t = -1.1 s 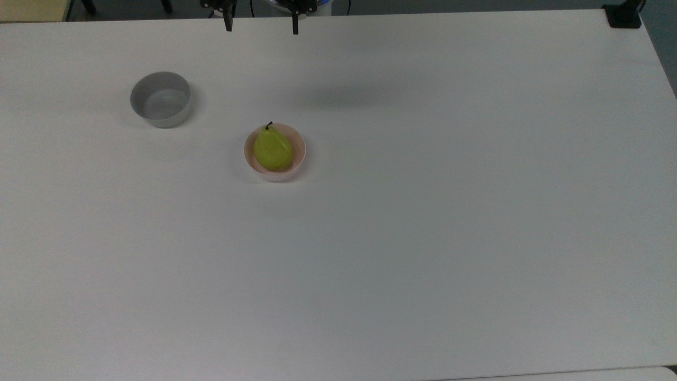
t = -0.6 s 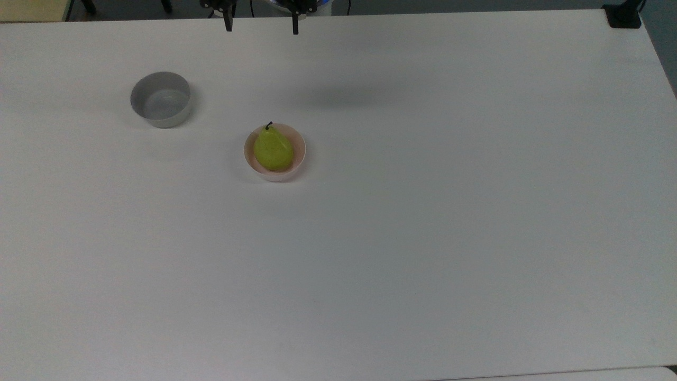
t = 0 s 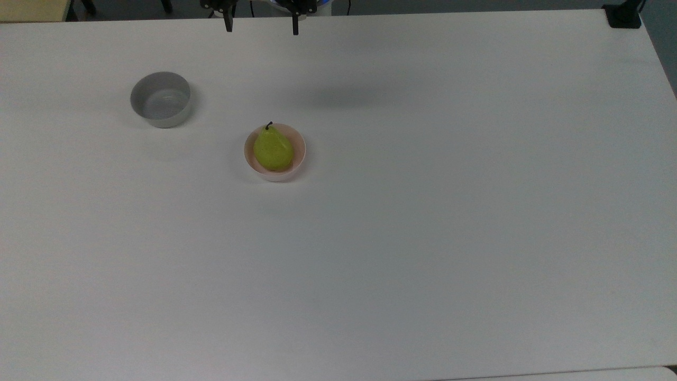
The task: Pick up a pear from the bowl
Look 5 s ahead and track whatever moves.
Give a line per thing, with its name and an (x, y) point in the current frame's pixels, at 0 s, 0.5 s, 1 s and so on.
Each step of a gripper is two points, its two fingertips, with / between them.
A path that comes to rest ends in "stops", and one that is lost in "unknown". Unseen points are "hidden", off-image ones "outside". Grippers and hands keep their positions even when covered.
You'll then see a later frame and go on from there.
green pear: (273, 148) (273, 148) (273, 148) (273, 148) (273, 148) (272, 149) (272, 147) (271, 143) (258, 119) (241, 98) (189, 95)
gripper: (233, 29)/(293, 32) (230, 46)/(289, 47) (230, 97)/(283, 94) (239, 131)/(285, 127) (247, 151)/(287, 147) (252, 155)/(291, 151) (258, 158)/(291, 154) (257, 154)/(290, 150) (248, 106)/(287, 102) (236, 94)/(276, 90) (169, 99)/(210, 97)

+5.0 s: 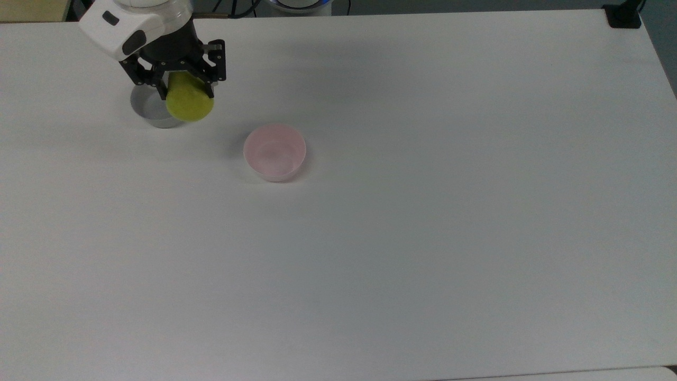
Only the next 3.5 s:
green pear: (188, 95) (166, 119) (166, 144) (169, 159) stops
gripper: (169, 99)/(209, 97) (148, 122)/(187, 122) (150, 149)/(185, 149) (155, 164)/(189, 165) (147, 163)/(194, 163) (160, 148)/(212, 149) (236, 84)/(293, 85) (253, 42)/(313, 47)

